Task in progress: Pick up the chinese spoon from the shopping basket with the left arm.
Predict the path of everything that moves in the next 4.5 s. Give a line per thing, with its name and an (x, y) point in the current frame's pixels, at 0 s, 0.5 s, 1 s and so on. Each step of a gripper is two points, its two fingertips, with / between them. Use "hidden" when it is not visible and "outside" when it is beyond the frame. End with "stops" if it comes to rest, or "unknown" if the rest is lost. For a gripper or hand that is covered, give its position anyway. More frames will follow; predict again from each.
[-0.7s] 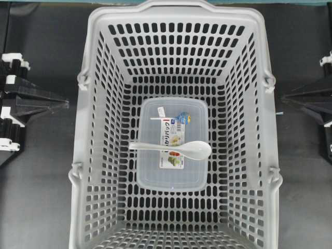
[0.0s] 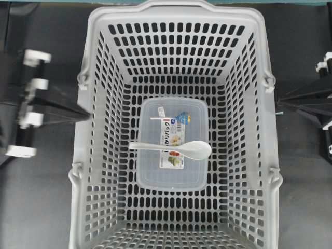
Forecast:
left gripper: (91, 114)/(90, 117) (115, 124)/(114, 130) (139, 133)/(138, 142) (158, 142)/(157, 152) (158, 142)/(157, 150) (157, 142)/(157, 149) (157, 142)/(156, 149) (156, 143)/(155, 149) stops
right gripper: (276, 99)/(276, 103) (276, 95)/(276, 107) (275, 90)/(276, 111) (275, 87)/(276, 115) stops

